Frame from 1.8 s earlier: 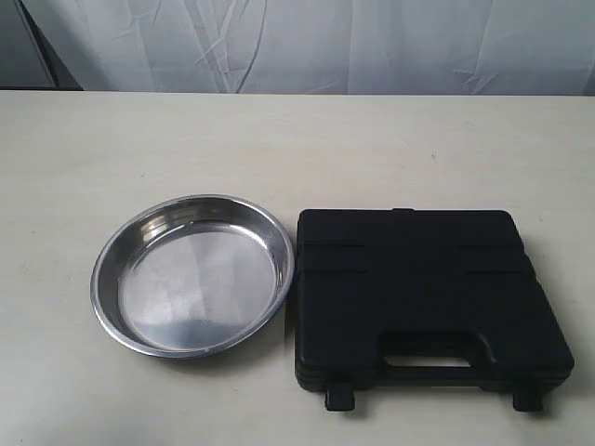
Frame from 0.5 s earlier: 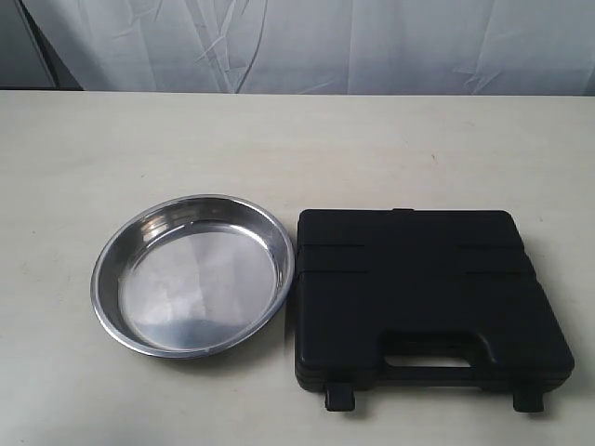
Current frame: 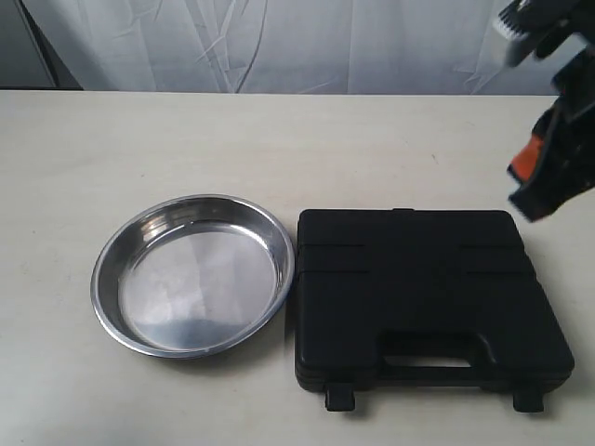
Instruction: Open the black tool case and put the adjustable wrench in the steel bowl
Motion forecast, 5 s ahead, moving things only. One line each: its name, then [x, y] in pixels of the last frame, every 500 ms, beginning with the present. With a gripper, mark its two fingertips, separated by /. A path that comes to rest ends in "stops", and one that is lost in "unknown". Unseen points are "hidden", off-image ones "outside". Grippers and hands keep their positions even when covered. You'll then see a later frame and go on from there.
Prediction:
black tool case: [430, 300] [430, 300] [430, 300] [430, 300] [430, 299] [430, 299] [431, 294] [436, 274] [445, 254] [452, 242] [454, 241]
robot's right gripper: [509, 170]/[509, 170] [443, 285]/[447, 276] [445, 364]/[463, 319] [421, 412]/[431, 361] [399, 422]/[408, 374] [395, 414]/[400, 385] [397, 374]/[403, 346] [413, 207]/[420, 188] [455, 126]/[462, 111] [476, 95]/[484, 80] [490, 86]/[499, 73]

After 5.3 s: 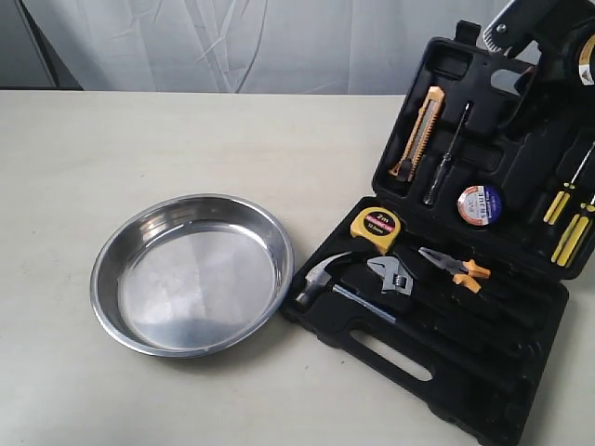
black tool case: [456, 244] [448, 273] stops
robot's right gripper: [504, 99]/[532, 70] [484, 116]/[485, 115] [324, 260]/[324, 260] [360, 356]/[361, 356] [540, 328]/[540, 328] [414, 236]/[414, 236] [405, 304]/[435, 285] [402, 330]/[427, 307] [404, 339]/[428, 314] [404, 326]/[427, 301] [404, 329]/[423, 300]

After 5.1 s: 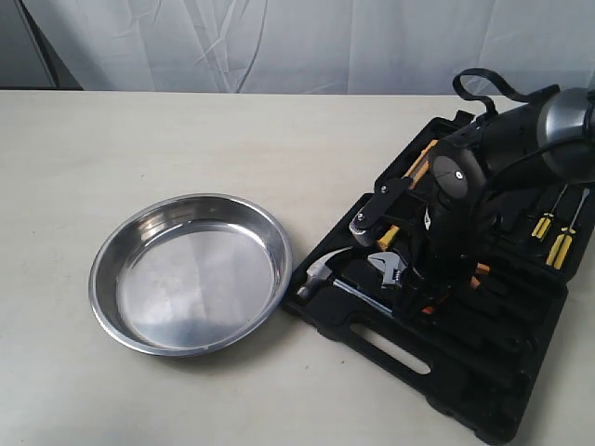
adjustable wrench with black handle: [441, 300] [438, 292] [381, 262] [310, 225] [248, 215] [201, 244] [209, 264] [205, 273] stops
robot's right gripper: [404, 329]/[422, 301] [403, 322]/[415, 306] [396, 295]/[409, 280] [322, 209]/[337, 198] [183, 238]/[197, 223] [155, 264]/[168, 250] [161, 283]/[174, 268] [156, 290]/[179, 266] [133, 152]/[133, 152] [331, 207]/[331, 207] [406, 182]/[406, 182]

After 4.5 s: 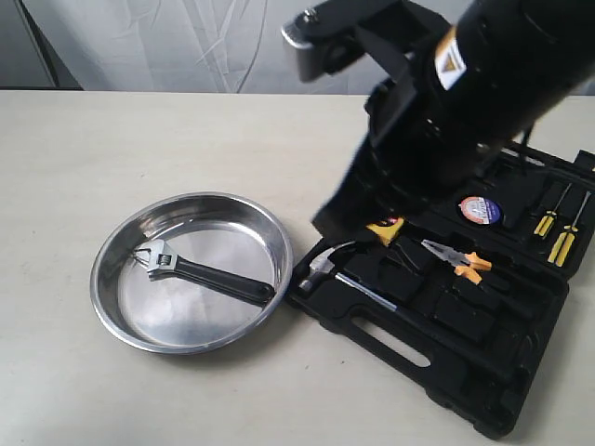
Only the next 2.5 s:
robot's right gripper: [331, 207]/[331, 207] [406, 182]/[406, 182] outside outside stops

